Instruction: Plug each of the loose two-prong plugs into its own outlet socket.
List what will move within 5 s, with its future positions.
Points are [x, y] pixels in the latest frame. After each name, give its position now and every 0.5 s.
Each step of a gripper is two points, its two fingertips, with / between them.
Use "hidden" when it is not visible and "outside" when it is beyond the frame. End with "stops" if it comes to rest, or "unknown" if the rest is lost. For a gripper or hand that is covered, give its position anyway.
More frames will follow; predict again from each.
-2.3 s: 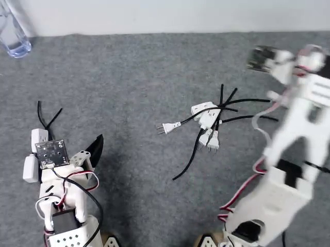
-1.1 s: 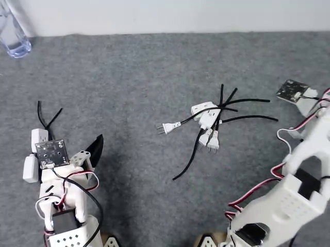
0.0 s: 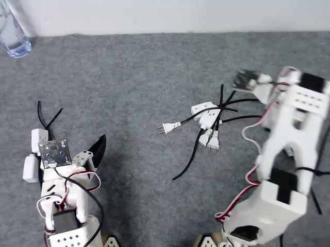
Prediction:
right gripper: [273, 130]/[279, 116] [259, 123]/[264, 110] [244, 117]/[249, 105] [230, 111]/[234, 99] [229, 113]/[232, 101] [229, 115]/[230, 105] [229, 111]/[230, 107] [236, 107]/[237, 104] [234, 108]/[236, 103] [230, 111]/[231, 103] [226, 113]/[227, 103]

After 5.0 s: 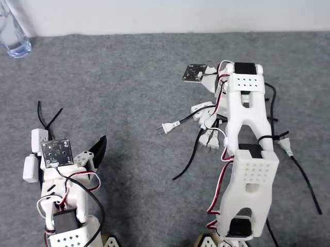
white plug with curved black cord: [189, 117] [190, 119] [203, 112] [225, 111] [276, 134] [295, 159] [294, 164] stops
white outlet socket with black cord: [202, 131] [202, 131] [201, 130] [203, 132] [215, 142] stops
left gripper: [65, 137]/[106, 135] [65, 137]/[106, 135] [65, 137]/[106, 135] [65, 137]/[106, 135] [65, 137]/[106, 135] [65, 137]/[106, 135] [65, 137]/[106, 135] [68, 137]/[109, 136] [79, 137]/[119, 140] [96, 141]/[133, 152] [98, 139]/[126, 149]
right gripper: [226, 113]/[227, 103] [226, 111]/[226, 108] [240, 107]/[240, 103] [262, 108]/[263, 104] [312, 132]/[314, 128] [326, 159]/[328, 154] [320, 158]/[325, 147] [280, 143]/[289, 132] [230, 146]/[243, 139] [224, 151]/[241, 145] [232, 150]/[251, 147]

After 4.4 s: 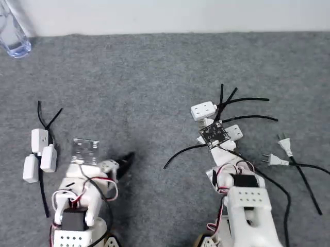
left gripper: [95, 141]/[135, 152] [98, 139]/[127, 149] [109, 132]/[132, 141] [133, 114]/[154, 125] [157, 97]/[176, 109] [196, 112]/[210, 127] [225, 132]/[233, 148] [222, 128]/[230, 145] [224, 127]/[231, 143] [227, 126]/[232, 143] [228, 128]/[232, 143]
right gripper: [223, 151]/[239, 144] [230, 150]/[249, 146] [237, 149]/[256, 148] [240, 149]/[260, 149] [244, 149]/[264, 150] [254, 151]/[277, 153] [262, 153]/[288, 155] [262, 152]/[287, 155] [260, 152]/[286, 155] [259, 152]/[285, 154] [256, 152]/[283, 152]

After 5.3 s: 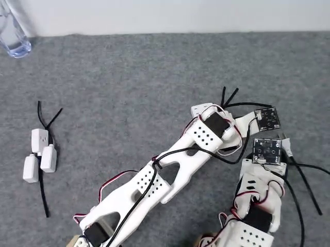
white outlet socket with black cord: hidden hidden [217, 140] [217, 140] hidden [211, 138] [209, 135] [205, 128] hidden hidden hidden
left gripper: [228, 128]/[232, 143] [228, 128]/[232, 143] [227, 126]/[231, 140] [222, 124]/[228, 140] [222, 126]/[226, 143] [223, 129]/[224, 144] [221, 127]/[222, 140] [214, 118]/[216, 131] [195, 106]/[200, 119] [123, 103]/[132, 112] [62, 113]/[73, 121]

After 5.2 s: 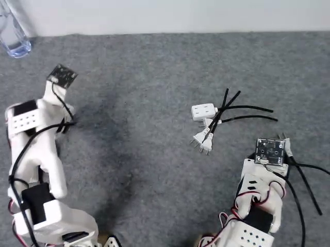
white outlet socket with black cord: hidden [38, 144] [45, 145] [49, 146] stops
white outlet socket with black cord: hidden [47, 147] [54, 145] [58, 144] stops
left gripper: [50, 120]/[62, 127] [39, 128]/[51, 133] [37, 120]/[56, 127] [80, 107]/[101, 117] [131, 102]/[148, 117] [168, 104]/[177, 124] [193, 102]/[199, 123] [196, 102]/[200, 122] stops
right gripper: [256, 152]/[283, 151] [256, 152]/[283, 151] [256, 152]/[283, 151] [256, 152]/[283, 151] [255, 151]/[282, 151] [255, 151]/[281, 150] [255, 151]/[282, 151] [255, 151]/[282, 151] [256, 151]/[282, 151] [251, 151]/[279, 149] [246, 151]/[275, 147]

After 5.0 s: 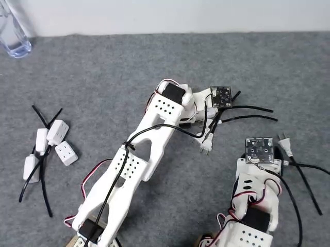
left gripper: [197, 104]/[198, 121] [204, 93]/[208, 112] [189, 60]/[206, 79] [148, 24]/[181, 40] [39, 25]/[80, 32] [17, 69]/[57, 69] [47, 108]/[78, 108] [70, 120]/[94, 120] [81, 133]/[102, 132] [77, 132]/[98, 131] [77, 132]/[97, 131]
right gripper: [246, 151]/[275, 147] [246, 151]/[275, 147] [246, 151]/[275, 147] [246, 151]/[275, 147] [246, 151]/[275, 147] [246, 151]/[274, 147] [240, 151]/[267, 147] [238, 154]/[264, 151] [238, 156]/[264, 153] [239, 133]/[275, 128] [244, 98]/[271, 88]

